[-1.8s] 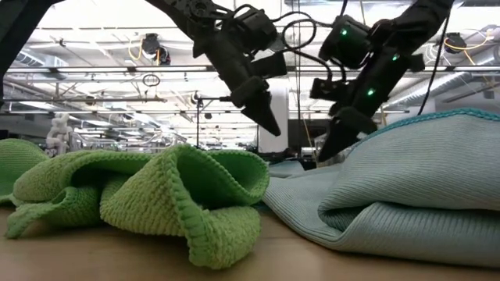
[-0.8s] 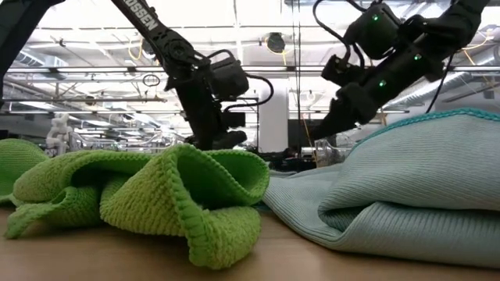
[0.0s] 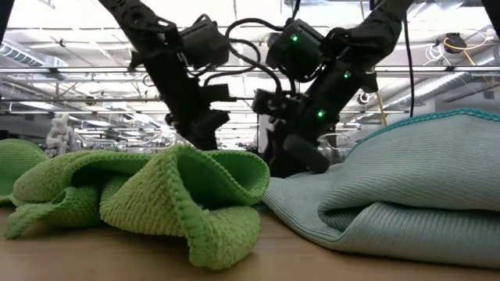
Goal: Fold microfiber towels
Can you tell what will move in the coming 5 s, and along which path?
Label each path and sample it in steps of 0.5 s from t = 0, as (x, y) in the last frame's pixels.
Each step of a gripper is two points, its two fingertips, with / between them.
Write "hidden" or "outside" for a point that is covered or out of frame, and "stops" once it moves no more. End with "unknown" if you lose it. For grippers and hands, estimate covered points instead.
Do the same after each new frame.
folded light blue towel: (270, 176) (270, 176) (270, 176) (270, 176) (270, 176) (270, 176) (270, 176) (270, 172) (270, 171) (273, 167) (279, 166)
robot's left gripper: (211, 155)/(216, 157) (232, 133)/(236, 134) (232, 134)/(236, 139) (233, 162)/(231, 178) (238, 166)/(230, 183) (239, 172)/(228, 188) (244, 193)/(242, 197) (250, 163)/(250, 163) (252, 159)/(252, 159) (256, 155)/(256, 155) (256, 151)/(256, 154)
robot's right gripper: (263, 184)/(261, 174) (267, 190)/(265, 181) (264, 191)/(263, 186) (272, 166)/(269, 159) (286, 176)/(282, 169) (278, 171)/(275, 165) (281, 173)/(277, 167) (278, 163)/(277, 151) (269, 167)/(270, 153) (265, 177)/(266, 166) (266, 169)/(266, 168)

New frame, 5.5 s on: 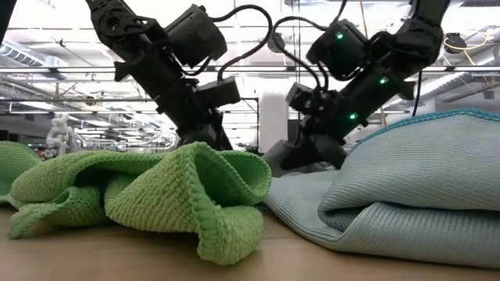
folded light blue towel: (285, 165) (295, 156) (297, 149) (298, 149) (299, 150) (301, 158) (301, 162) (301, 162) (301, 162) stops
robot's left gripper: (233, 157)/(233, 173) (258, 148)/(262, 160) (255, 158)/(259, 175) (259, 173)/(260, 178) (257, 164)/(257, 165) (257, 166)/(257, 167) (259, 165)/(259, 166) (260, 165)/(260, 165) (259, 163)/(259, 164) (258, 162)/(258, 163) (262, 156)/(263, 156)
robot's right gripper: (285, 164)/(285, 164) (306, 143)/(306, 143) (309, 126)/(309, 126) (309, 123)/(309, 123) (316, 132)/(316, 131) (360, 163)/(362, 160) (328, 99)/(335, 98) (274, 120)/(284, 115) (278, 124)/(288, 114) (268, 139)/(280, 132) (271, 154)/(279, 151)

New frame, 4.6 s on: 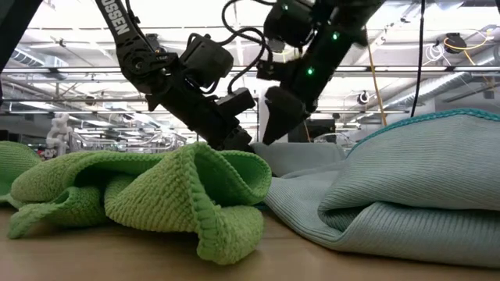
folded light blue towel: (301, 161) (302, 158) (305, 156) (349, 121) (366, 98) (361, 131) (353, 151) (353, 155) stops
robot's left gripper: (258, 162)/(259, 162) (263, 156)/(263, 156) (264, 151)/(265, 151) (264, 149)/(272, 152) (273, 148)/(282, 148) (278, 143)/(286, 142) (280, 138)/(289, 137) (280, 138)/(289, 137) (280, 138)/(289, 137) (281, 137)/(289, 136) (285, 127)/(293, 125)
robot's right gripper: (267, 143)/(278, 137) (274, 155)/(280, 152) (291, 158)/(291, 157) (331, 114)/(330, 112) (349, 93)/(348, 92) (348, 126)/(346, 124) (345, 146)/(342, 143) (346, 145)/(340, 137) (346, 141)/(340, 132) (344, 139)/(340, 132) (342, 144)/(340, 140)

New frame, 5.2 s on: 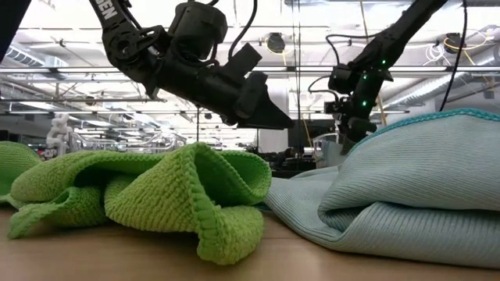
folded light blue towel: (352, 156) (352, 150) (356, 143) (359, 148) hidden hidden hidden hidden hidden hidden hidden
robot's left gripper: (285, 127)/(293, 126) (285, 127)/(293, 126) (286, 125)/(294, 123) (288, 125)/(296, 123) (288, 125)/(296, 123) (289, 124)/(296, 123) (289, 124)/(296, 122) (290, 124)/(297, 122) (284, 91)/(290, 85) (273, 75)/(280, 63) (347, 67)/(361, 64)
robot's right gripper: (344, 152)/(341, 149) (344, 147)/(344, 146) (354, 119)/(353, 119) (369, 142)/(369, 142) (362, 151)/(358, 152) (356, 153)/(350, 152) (347, 140)/(345, 137) (333, 68)/(334, 70) (338, 43)/(338, 49) (341, 56)/(336, 66) (371, 53)/(358, 66)

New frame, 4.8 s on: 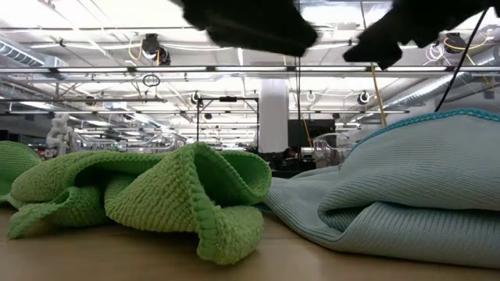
light blue towel with white tags: (332, 176) (332, 176) (332, 176) (332, 177) (332, 178) (329, 179) (330, 180) (332, 179) (339, 150) (334, 149) (332, 149)
robot's left gripper: (306, 52)/(316, 42) (369, 106)/(387, 109) (351, 147)/(365, 163) (353, 134)/(365, 154) (357, 153)/(371, 172) (360, 169)/(366, 179) (331, 193)/(336, 202) (320, 188)/(320, 189) (307, 86)/(307, 86) (296, 81)/(296, 81) (300, 80)/(300, 80)
robot's right gripper: (358, 42)/(347, 57) (385, 65)/(369, 76) (362, 37)/(354, 54) (375, 59)/(362, 75) (388, 48)/(372, 69) (405, 41)/(384, 64) (404, 41)/(384, 64) (387, 51)/(370, 69) (367, 74)/(358, 87) (378, 98)/(366, 111) (370, 101)/(349, 103)

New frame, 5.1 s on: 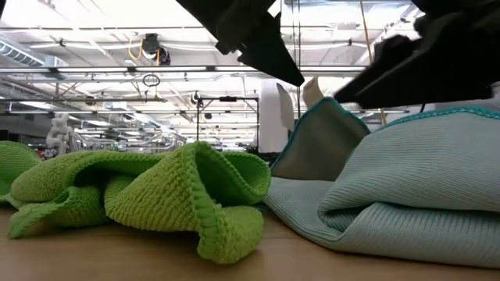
light blue towel with white tags: (332, 149) (329, 147) (325, 144) (320, 140) (330, 128) (341, 116) (362, 100) (370, 108) (374, 100) (381, 93) (382, 92)
robot's left gripper: (300, 82)/(300, 82) (281, 59)/(281, 59) (278, 58)/(279, 58) (281, 66)/(281, 66) (269, 84)/(272, 86) (283, 90)/(291, 90) (291, 116)/(299, 114) (340, 116)/(355, 109) (311, 86)/(327, 84) (315, 69)/(329, 65) (324, 73)/(335, 67)
robot's right gripper: (351, 103)/(336, 99) (321, 97)/(320, 88) (302, 89)/(312, 78) (286, 101)/(295, 95) (292, 84)/(293, 83) (320, 55)/(320, 55) (347, 28)/(347, 28) (352, 42)/(352, 42) (362, 30)/(362, 30) (369, 26)/(369, 26) (371, 22)/(370, 23)

